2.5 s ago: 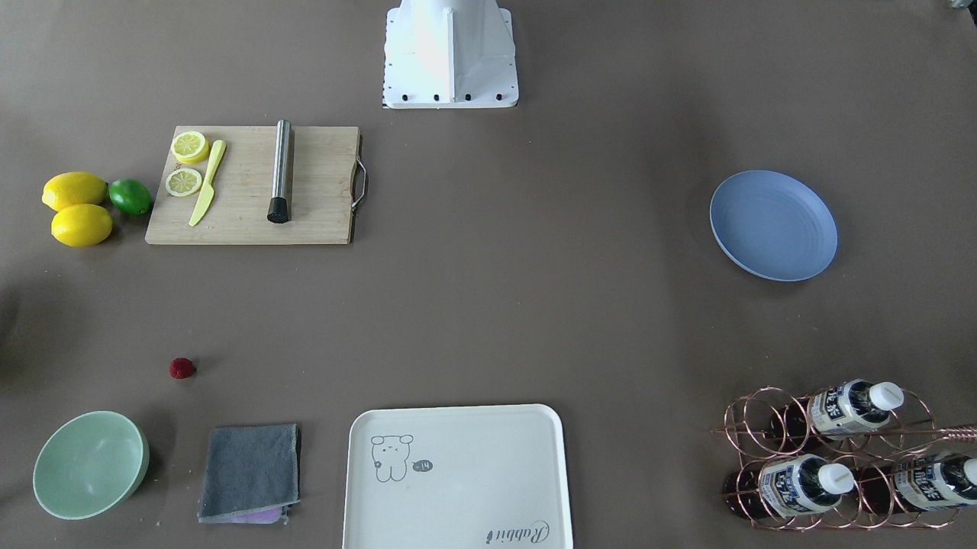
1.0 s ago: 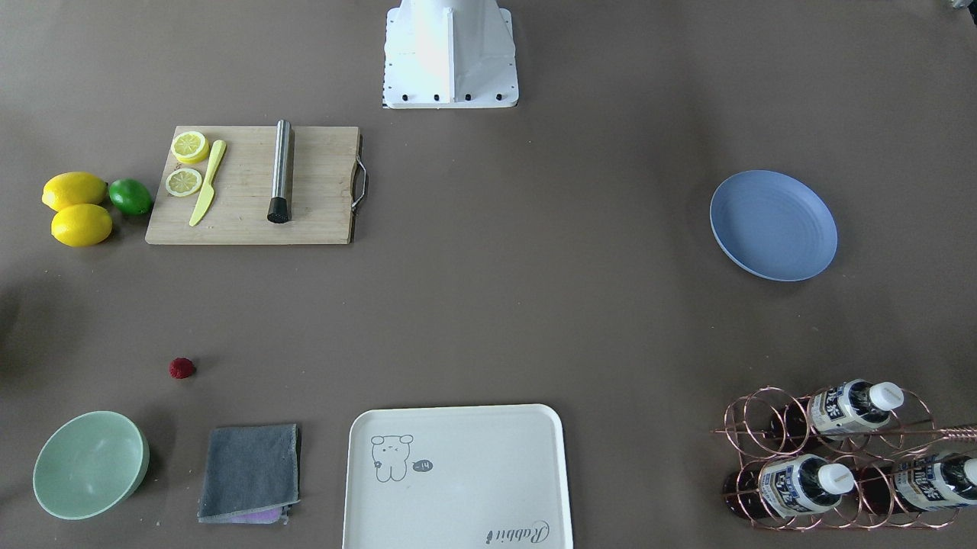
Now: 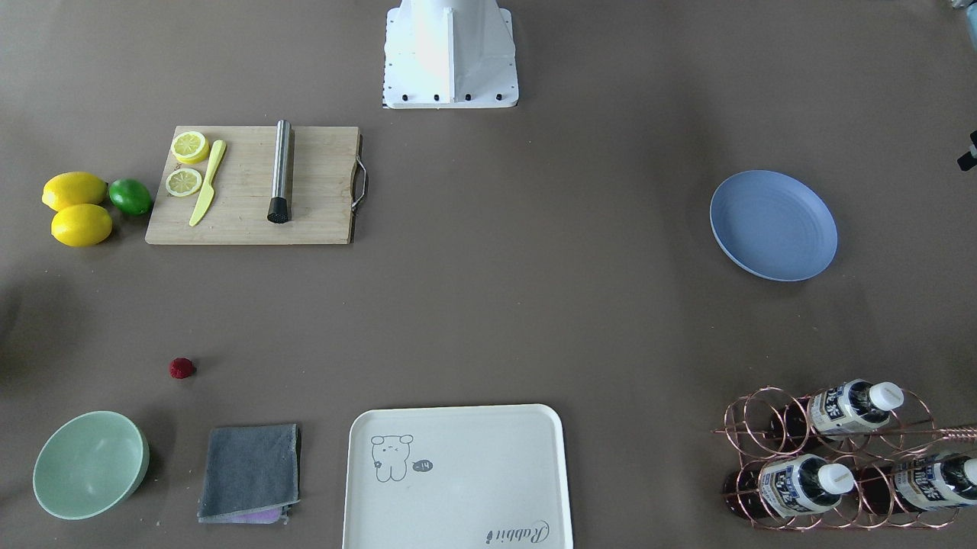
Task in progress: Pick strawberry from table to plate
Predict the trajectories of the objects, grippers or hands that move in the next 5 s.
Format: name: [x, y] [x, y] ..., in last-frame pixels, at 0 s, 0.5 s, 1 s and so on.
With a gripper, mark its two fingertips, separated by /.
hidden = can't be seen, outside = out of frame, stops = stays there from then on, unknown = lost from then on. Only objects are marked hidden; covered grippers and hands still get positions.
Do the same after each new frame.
blue plate: [774, 226] [774, 226] [774, 226] [774, 226] [748, 233] [692, 249] [636, 266] [576, 265] [518, 259] [506, 251] [494, 244]
robot's left gripper: outside/[965, 166] [929, 203]/[883, 200] [877, 235]/[835, 232] [853, 243]/[814, 241] [829, 245]/[815, 244] [791, 255]/[789, 255] [703, 252]/[702, 252] [625, 251]/[623, 251] [574, 238]/[572, 239] [557, 230]/[555, 230] [550, 225]/[548, 225]
robot's right gripper: outside outside outside outside outside [36, 285]/outside [123, 312]/[75, 330] [187, 347]/[145, 356] [196, 358]/[156, 366] [200, 364]/[164, 370] [199, 364]/[168, 370]

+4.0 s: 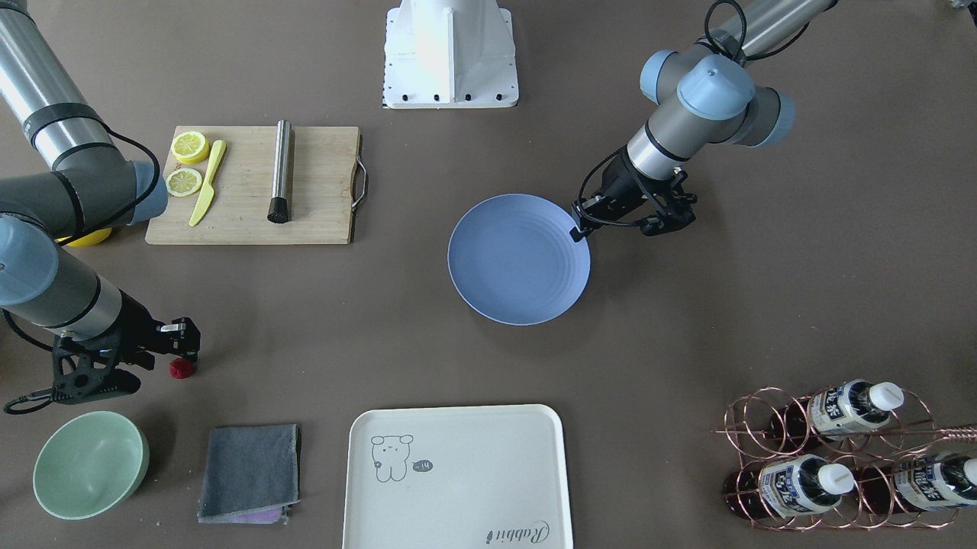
blue plate: [519, 259] [507, 252] [495, 245] [486, 240] stops
red strawberry: [182, 368] [182, 368] [182, 368] [203, 357] [283, 320] [362, 283] [425, 255] [444, 250] [464, 245] [478, 241] [478, 241]
robot's left gripper: [578, 240]/[576, 240] [558, 230]/[556, 230] [550, 225]/[548, 226] [542, 221]/[540, 221] [550, 216]/[529, 220] [605, 226]/[569, 232] [691, 242]/[653, 245] [736, 240]/[697, 241] [738, 238]/[699, 239] [764, 237]/[724, 239] [921, 238]/[870, 235]
robot's right gripper: [196, 357]/[155, 365] [200, 364]/[163, 370] [199, 364]/[168, 370] [195, 365]/[173, 369] [216, 367]/[196, 371] [322, 319]/[303, 322] [452, 242]/[433, 243] [492, 236]/[474, 236] [491, 239]/[470, 240] [484, 245]/[431, 247] [309, 275]/[243, 285]

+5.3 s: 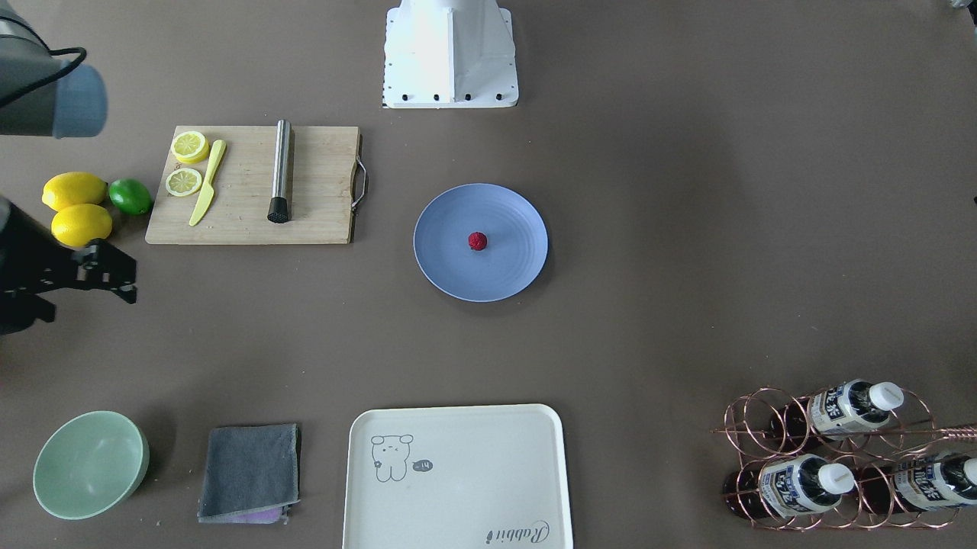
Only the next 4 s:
robot's right gripper: [133, 299]/[58, 316] outside outside outside outside outside outside outside outside

